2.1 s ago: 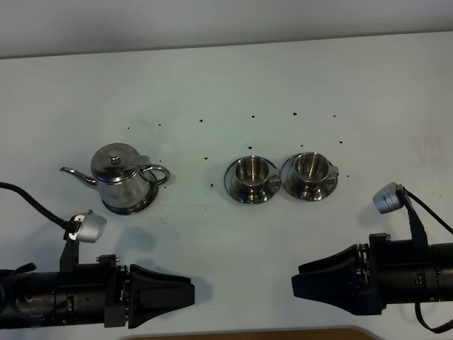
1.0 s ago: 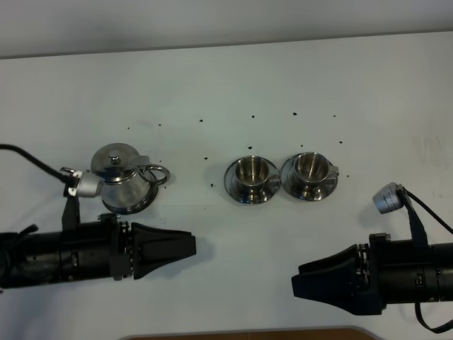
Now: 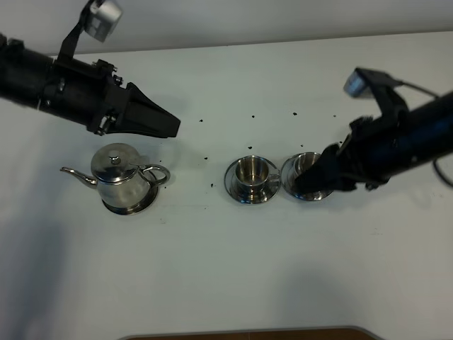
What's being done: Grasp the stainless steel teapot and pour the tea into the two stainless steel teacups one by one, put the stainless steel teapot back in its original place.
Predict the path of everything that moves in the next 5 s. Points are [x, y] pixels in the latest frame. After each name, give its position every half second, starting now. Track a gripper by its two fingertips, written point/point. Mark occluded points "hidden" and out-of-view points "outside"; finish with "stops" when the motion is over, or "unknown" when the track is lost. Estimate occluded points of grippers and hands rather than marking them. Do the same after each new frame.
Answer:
left gripper: [178, 130]/[176, 125] [150, 138]/[152, 122] [132, 137]/[138, 106] [141, 120]/[145, 90] [143, 101]/[147, 76] [143, 87]/[148, 66] [159, 87]/[160, 69] [185, 99]/[183, 81] [195, 109]/[208, 105] [194, 120]/[214, 127] [186, 149]/[206, 156]
right gripper: [296, 187]/[299, 179] [381, 178]/[380, 155] [449, 194]/[444, 176] outside outside outside outside outside outside outside outside

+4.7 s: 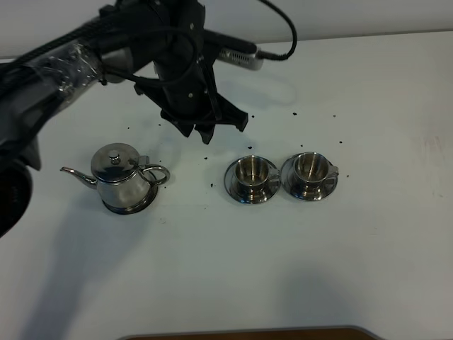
left gripper: [187, 137]/[207, 144] [186, 159]/[205, 166] [173, 166]/[192, 174] [173, 166]/[192, 174] [174, 167]/[193, 175] [168, 163]/[186, 172] [166, 171]/[184, 179] [167, 177]/[185, 185] [169, 181]/[186, 190] [171, 185]/[188, 194] [156, 208]/[174, 217]

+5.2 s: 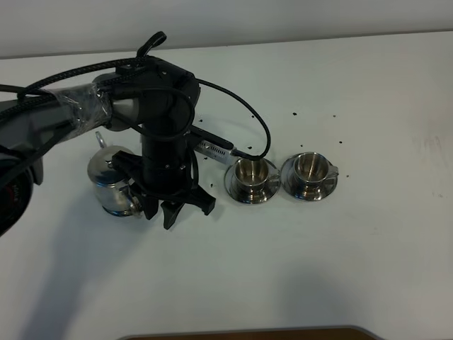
left gripper: [149, 220]/[167, 229] [133, 223]/[152, 233] [120, 227]/[139, 236] [116, 230]/[136, 238] [111, 226]/[130, 234] [112, 215]/[133, 218] [85, 193]/[109, 193] [52, 202]/[80, 205] [50, 220]/[83, 220] [59, 224]/[96, 221] [71, 214]/[107, 215]

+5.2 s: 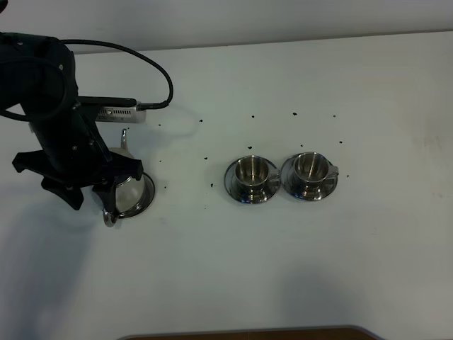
stainless steel teapot: [117, 180] [117, 179] [118, 178] [119, 175] [120, 171] [121, 169] [121, 167] [121, 166] [122, 162] [130, 152] [152, 135]
round steel teapot coaster: [127, 194] [127, 194] [127, 194] [127, 191] [128, 188] stops
left gripper: [77, 210]/[112, 212] [86, 208]/[117, 212] [91, 213]/[121, 218] [95, 213]/[120, 217] [100, 211]/[119, 214] [104, 210]/[118, 211] [104, 208]/[118, 209] [104, 206]/[117, 208] [104, 201]/[116, 203] [110, 187]/[121, 190] [127, 161]/[137, 164]

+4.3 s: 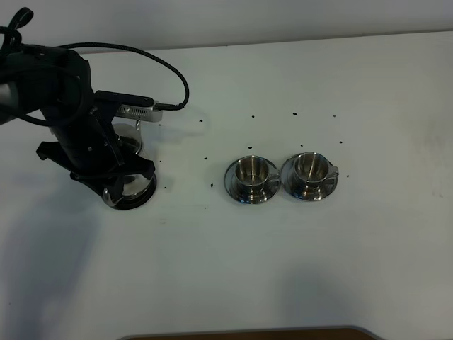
stainless steel teapot: [122, 159] [144, 141] [166, 123] [182, 101] [222, 81] [235, 86] [249, 91] [260, 96] [270, 101] [273, 103] [281, 101]
left gripper: [104, 197]/[115, 199] [121, 170]/[131, 174] [137, 144]/[147, 148] [149, 119]/[157, 125] [188, 87]/[194, 95] [203, 87]/[206, 95] [218, 87]/[217, 95] [232, 86]/[229, 94] [245, 84]/[239, 91] [251, 81]/[245, 88] [261, 78]/[254, 85]

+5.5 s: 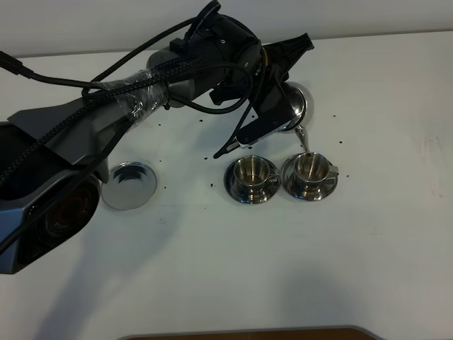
stainless steel teapot: [285, 106] [288, 106] [292, 100] [292, 97] [295, 97] [296, 96] [296, 96] [294, 100] [292, 106] [286, 102] [286, 101]
left gripper: [269, 81]/[261, 87] [275, 79]/[267, 85] [280, 74]/[272, 79] [282, 71]/[273, 76] [285, 71]/[277, 76] [287, 70]/[279, 75] [288, 70]/[279, 74] [285, 74]/[277, 79] [278, 82]/[270, 88] [261, 88]/[257, 95] [253, 97]/[256, 106]

